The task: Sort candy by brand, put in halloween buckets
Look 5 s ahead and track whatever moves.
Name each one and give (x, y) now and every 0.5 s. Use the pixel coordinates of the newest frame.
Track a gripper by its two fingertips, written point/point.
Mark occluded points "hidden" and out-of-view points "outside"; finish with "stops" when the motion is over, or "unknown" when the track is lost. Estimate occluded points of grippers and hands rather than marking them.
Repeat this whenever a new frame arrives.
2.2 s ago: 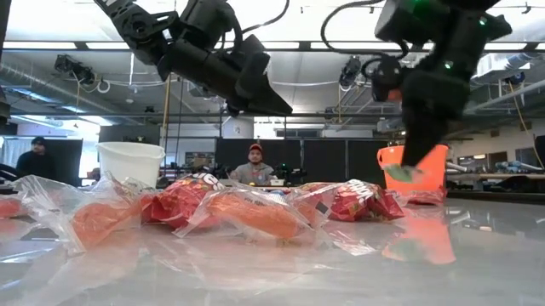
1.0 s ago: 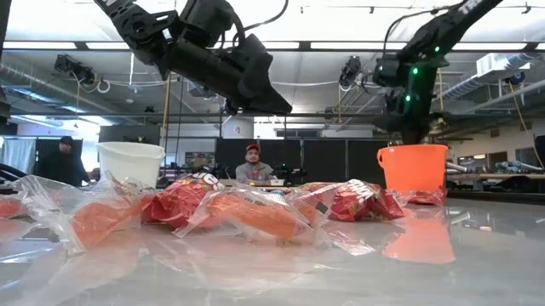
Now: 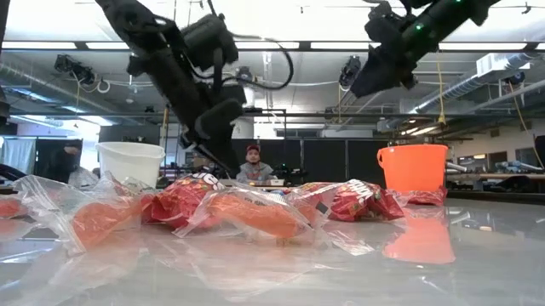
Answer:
wrapped light green candy: hidden hidden hidden hidden hidden hidden (310, 64) (311, 66) (312, 68) (311, 81) (312, 87)
robot's left gripper: (236, 170)/(240, 170) (239, 164)/(243, 162) (242, 169)/(247, 167) (247, 210)/(249, 209) (283, 156)/(283, 156) (308, 96)/(308, 95) (299, 58)/(299, 57) (302, 53)/(302, 52) (300, 59)/(300, 58) (301, 76)/(301, 76) (304, 77)/(304, 77)
robot's right gripper: (351, 92)/(356, 97) (331, 131)/(334, 137) (312, 150)/(314, 151) (330, 145)/(331, 148) (344, 159)/(347, 163) (324, 113)/(326, 122) (337, 120)/(335, 118) (340, 88)/(337, 77) (343, 85)/(338, 73) (340, 88)/(339, 76) (346, 95)/(340, 83)

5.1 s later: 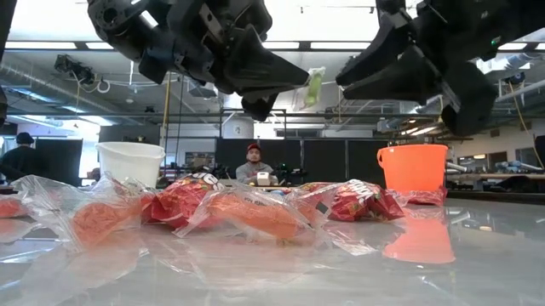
wrapped light green candy: (313, 88) (320, 65) (322, 67) (332, 78) (348, 90) (377, 108) hidden hidden hidden hidden hidden
robot's left gripper: (305, 77)/(305, 77) (314, 44)/(314, 44) (317, 56)/(317, 55) (317, 73)/(317, 67) (269, 135)/(272, 132) (256, 148)/(259, 146) (246, 155)/(247, 155) (227, 159)/(228, 159) (231, 149)/(233, 148) (230, 153)/(232, 152) (225, 160)/(227, 159)
robot's right gripper: (346, 96)/(339, 82) (330, 91)/(317, 59) (313, 87)/(308, 74) (314, 91)/(314, 91) (346, 95)/(346, 95) (386, 124)/(386, 124) (405, 160)/(405, 160) (400, 173)/(406, 173) (392, 128)/(399, 130) (360, 95)/(365, 101) (341, 107)/(341, 117)

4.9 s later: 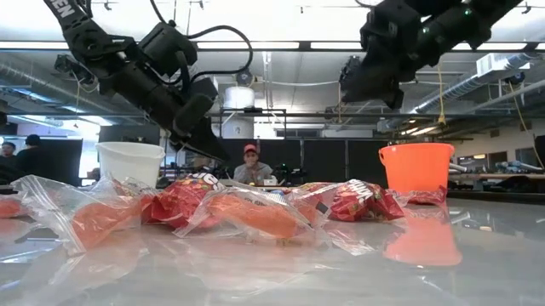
wrapped light green candy: hidden hidden hidden hidden (254, 110) (262, 86) (264, 80) (270, 87) (331, 123) (396, 139) hidden
wrapped pinkish orange candy: hidden hidden hidden hidden (239, 118) (246, 98) (247, 93) (247, 98) hidden hidden hidden
robot's left gripper: (227, 159)/(229, 157) (221, 163)/(224, 162) (224, 192)/(227, 192) (228, 193)/(229, 193) (258, 105)/(258, 105) (264, 85)/(264, 85) (265, 78)/(265, 78) (264, 88)/(264, 86) (252, 120)/(255, 116) (247, 130)/(251, 126) (243, 137)/(246, 134)
robot's right gripper: (342, 91)/(343, 102) (316, 147)/(315, 151) (281, 169)/(282, 170) (286, 154)/(286, 157) (294, 56)/(295, 65) (282, 66)/(285, 73) (273, 72)/(275, 79) (279, 86)/(279, 86) (340, 118)/(340, 118) (403, 140)/(403, 140) (409, 148)/(409, 148)

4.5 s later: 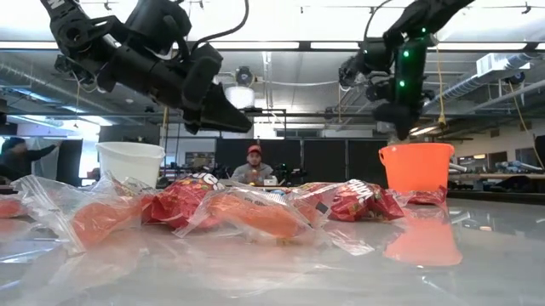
wrapped pinkish orange candy: hidden hidden hidden hidden hidden hidden hidden (280, 167) (296, 140) (312, 113) (333, 103)
robot's left gripper: (247, 130)/(251, 126) (243, 137)/(246, 134) (244, 135)/(247, 132) (249, 137)/(255, 135) (243, 175)/(250, 173) (242, 192)/(249, 188) (247, 201)/(248, 201) (288, 136)/(288, 136) (304, 95)/(304, 95) (307, 87)/(307, 87) (298, 113)/(301, 110)
robot's right gripper: (403, 140)/(403, 140) (409, 148)/(409, 148) (407, 159)/(411, 158) (393, 103)/(400, 105) (384, 93)/(389, 98) (374, 73)/(376, 80) (375, 74)/(377, 81) (340, 93)/(341, 103) (313, 100)/(317, 109) (312, 102)/(313, 104) (343, 103)/(344, 104)

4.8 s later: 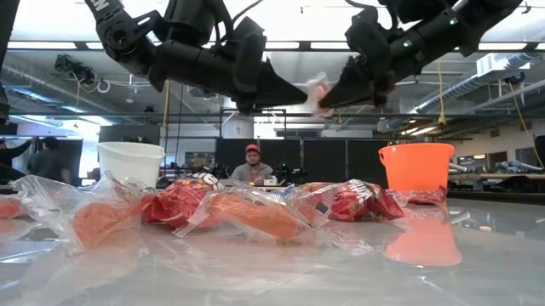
wrapped pinkish orange candy: (321, 97) (351, 111) (382, 126) (412, 140) hidden hidden hidden hidden hidden hidden hidden
robot's left gripper: (303, 100)/(305, 98) (295, 119)/(299, 116) (297, 121)/(299, 117) (291, 132)/(293, 132) (286, 136)/(290, 136) (277, 134)/(281, 134) (272, 121)/(273, 121) (229, 155)/(230, 151) (212, 201)/(208, 200) (245, 172)/(245, 172) (302, 95)/(302, 95)
robot's right gripper: (322, 106)/(323, 107) (385, 106)/(386, 106) (411, 122)/(412, 122) (417, 148)/(417, 148) (406, 142)/(411, 142) (382, 108)/(388, 110) (352, 58)/(351, 64) (332, 94)/(331, 100) (325, 87)/(324, 93) (328, 89)/(326, 95) (316, 81)/(315, 84)

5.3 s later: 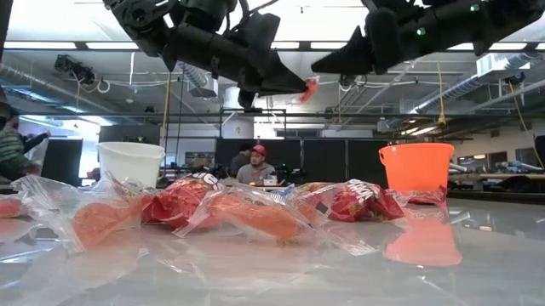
wrapped red candy: (307, 91) (312, 83) (314, 79) (326, 87) (392, 116) (413, 145) hidden hidden hidden hidden hidden
robot's left gripper: (306, 87)/(306, 86) (310, 78)/(310, 78) (310, 74)/(310, 74) (301, 102)/(302, 98) (299, 104)/(302, 99) (299, 106)/(301, 101) (282, 123)/(285, 120) (265, 138)/(267, 135) (230, 125)/(229, 123) (206, 122)/(206, 119) (192, 167)/(185, 165)
robot's right gripper: (312, 69)/(314, 70) (316, 72)/(317, 70) (317, 72)/(316, 70) (331, 76)/(331, 76) (390, 105)/(390, 105) (412, 140)/(413, 140) (402, 159)/(408, 158) (400, 114)/(410, 116) (376, 91)/(382, 96) (348, 72)/(349, 82) (345, 108)/(348, 120)

